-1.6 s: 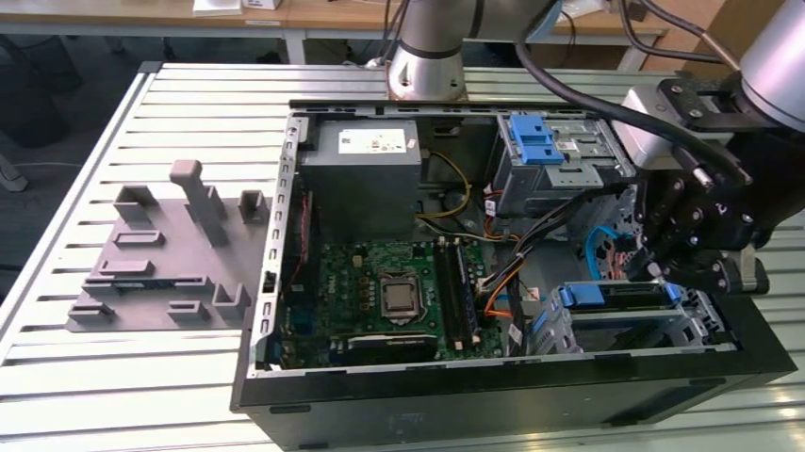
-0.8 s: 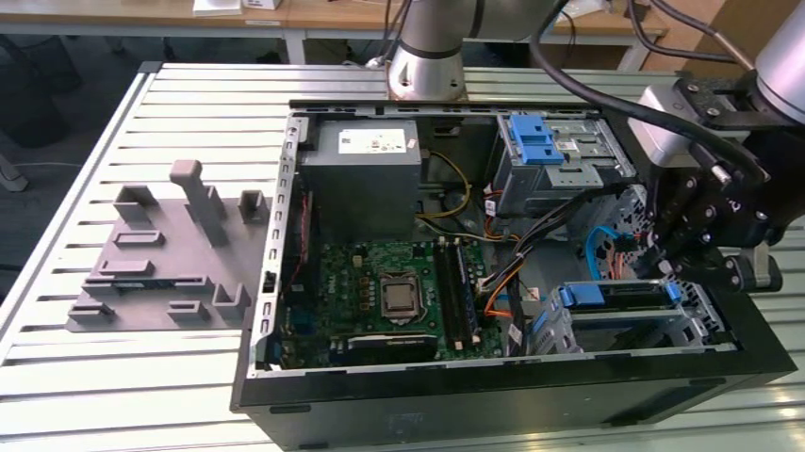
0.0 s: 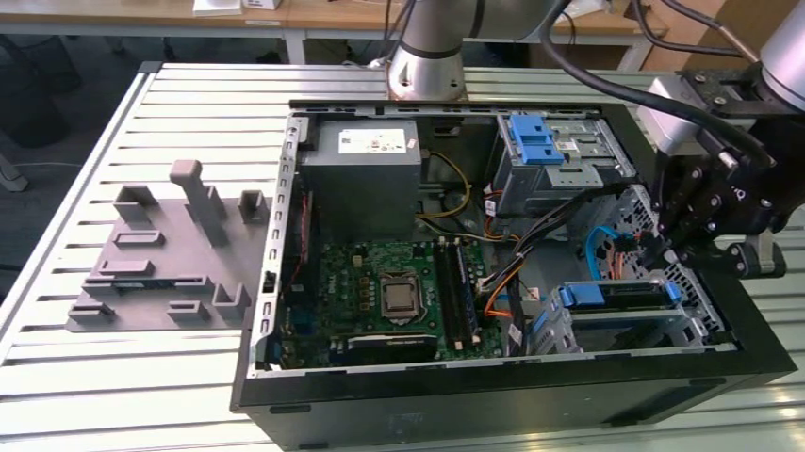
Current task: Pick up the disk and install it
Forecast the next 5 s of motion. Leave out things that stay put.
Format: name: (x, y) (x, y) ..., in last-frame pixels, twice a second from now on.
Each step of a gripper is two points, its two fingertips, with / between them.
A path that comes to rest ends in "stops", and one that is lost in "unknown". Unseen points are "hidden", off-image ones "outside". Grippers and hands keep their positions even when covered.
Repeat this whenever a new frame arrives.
gripper: (655, 262)/(655, 262) (656, 255)/(656, 256) (654, 251)/(655, 252) (652, 245)/(652, 246) (651, 243)/(651, 243) (652, 240)/(653, 240) (652, 237)/(652, 237) stops

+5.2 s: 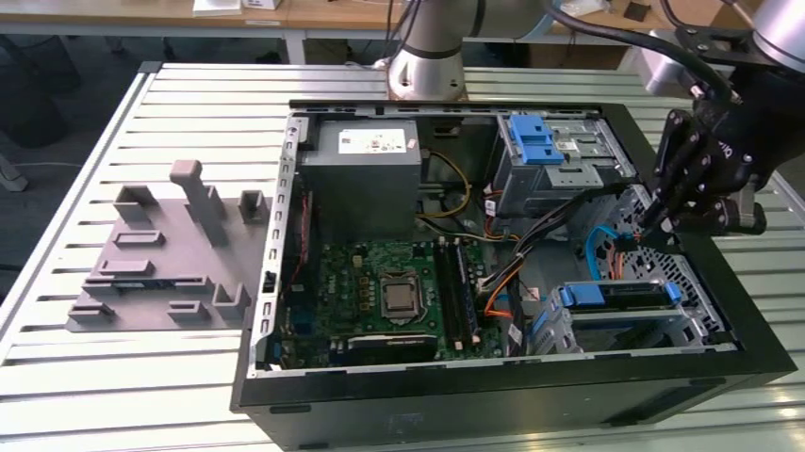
gripper: (652, 229)/(654, 235) (651, 226)/(655, 237) (653, 227)/(656, 239) (653, 227)/(658, 245) (654, 231)/(659, 248) (656, 238)/(661, 250) (657, 241)/(659, 247) (656, 243)/(658, 248) (657, 248)/(659, 254) (657, 253)/(659, 259) (657, 255)/(660, 261)

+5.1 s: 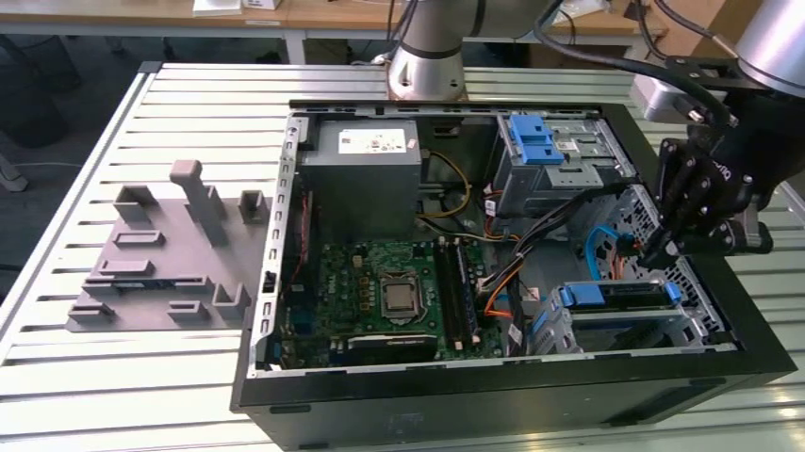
gripper: (658, 256)/(660, 261) (656, 257)/(658, 263) (653, 259)/(656, 265) (654, 261)/(657, 266) (651, 262)/(654, 267) (646, 258)/(649, 264) (648, 263)/(650, 269) (648, 267)/(651, 273) (648, 270)/(651, 276) stops

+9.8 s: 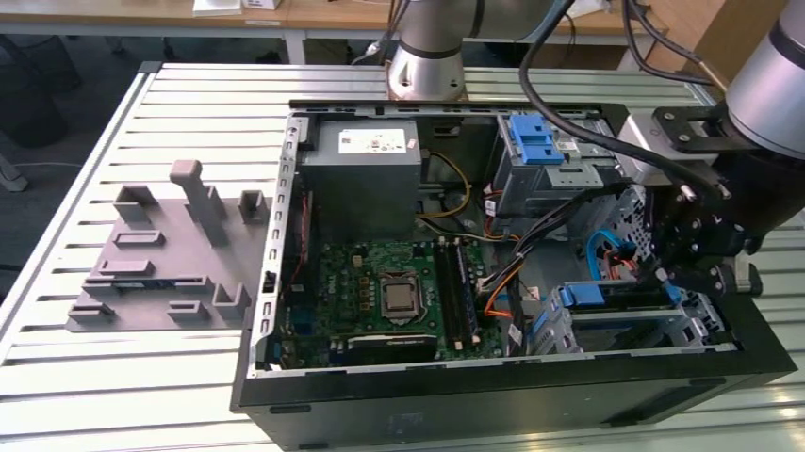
gripper: (650, 279)/(650, 280) (651, 279)/(651, 279) (651, 278)/(651, 279) (653, 277)/(653, 277) (654, 275)/(654, 276) (658, 271)/(658, 271) (659, 269)/(659, 269) (656, 268)/(656, 268) (653, 267)/(653, 268) (645, 267)/(645, 268) (641, 266)/(641, 266)

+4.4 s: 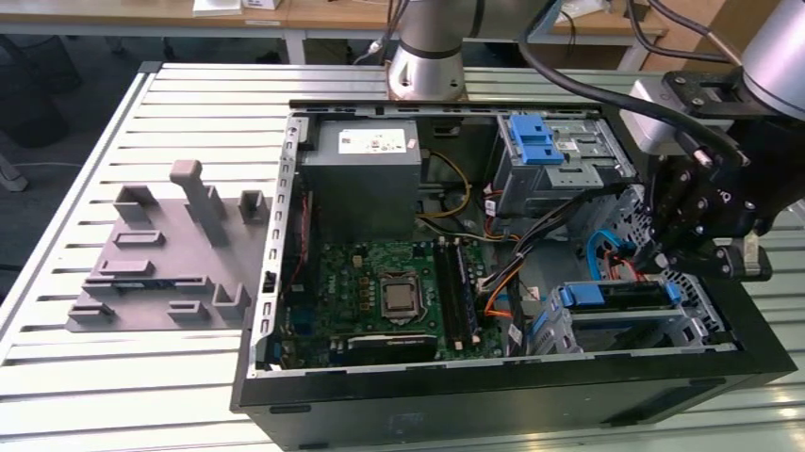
gripper: (646, 267)/(647, 268) (641, 266)/(642, 267) (640, 264)/(641, 265) (641, 261)/(642, 261) (639, 258)/(639, 259) (636, 254)/(636, 255) (631, 247)/(632, 247) (627, 240)/(631, 250) (623, 240)/(629, 252) stops

